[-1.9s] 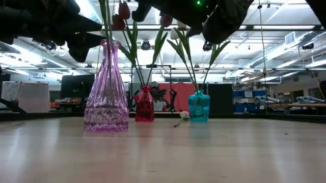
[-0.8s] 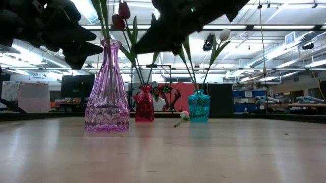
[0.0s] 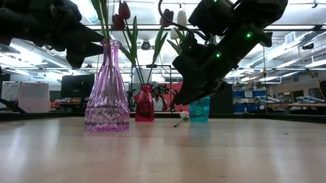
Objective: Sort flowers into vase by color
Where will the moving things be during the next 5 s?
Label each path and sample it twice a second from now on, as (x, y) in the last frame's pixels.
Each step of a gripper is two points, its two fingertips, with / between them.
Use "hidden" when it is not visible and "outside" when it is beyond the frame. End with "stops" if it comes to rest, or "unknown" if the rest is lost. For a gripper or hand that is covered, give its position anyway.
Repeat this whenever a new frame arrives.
pink tulip: (182, 118) (182, 118) (179, 120) (178, 119) (186, 110) hidden hidden hidden hidden hidden (97, 6)
red glass vase with red tulips: (145, 104) (145, 104) (142, 104) (138, 104) stops
robot's left gripper: (107, 50)/(104, 40) (108, 48)/(105, 38) (106, 55)/(104, 46) (106, 56)/(103, 47) (101, 59)/(96, 49) (101, 48)/(93, 36) (95, 33)/(86, 20) outside outside outside outside
robot's right gripper: (176, 102)/(182, 103) (174, 118)/(182, 117) (180, 126)/(185, 125) (206, 123)/(206, 123) (262, 102)/(262, 102) (244, 60)/(244, 60) (221, 17)/(221, 17) outside outside outside outside

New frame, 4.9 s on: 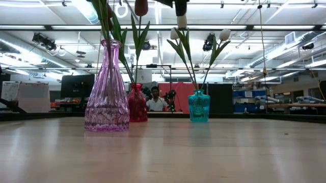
pink tulip: (97, 4) (99, 14) (102, 19) (103, 21) (103, 22) (102, 23) (103, 24) (105, 33) (106, 44) (104, 49) (104, 50)
pink-purple glass vase: (107, 90) (107, 90) (107, 90) (107, 90) (107, 90) (107, 90) (107, 90) (107, 90) (107, 90) (102, 88) (101, 88)
robot's left gripper: outside outside outside outside outside outside outside outside outside (108, 3)/outside outside
robot's right gripper: outside (148, 5)/(150, 10) (149, 7)/(151, 12) (154, 21)/(156, 25) (157, 28)/(159, 32) (156, 25)/(158, 29) (154, 20)/(156, 25) (154, 19)/(156, 24) stops

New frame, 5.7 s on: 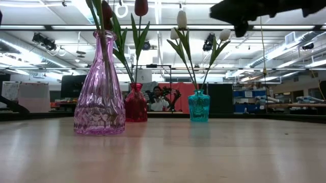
robot's left gripper: outside outside (82, 29)/(77, 21) (90, 44)/(87, 37) (91, 53)/(90, 48) (90, 49)/(90, 43) stops
robot's right gripper: (208, 11)/(208, 16) outside/(228, 3) (241, 5)/(240, 9) (242, 24)/(241, 27) (243, 34)/(241, 37) (252, 27)/(251, 30) (251, 27)/(251, 30) (249, 40)/(249, 42) stops

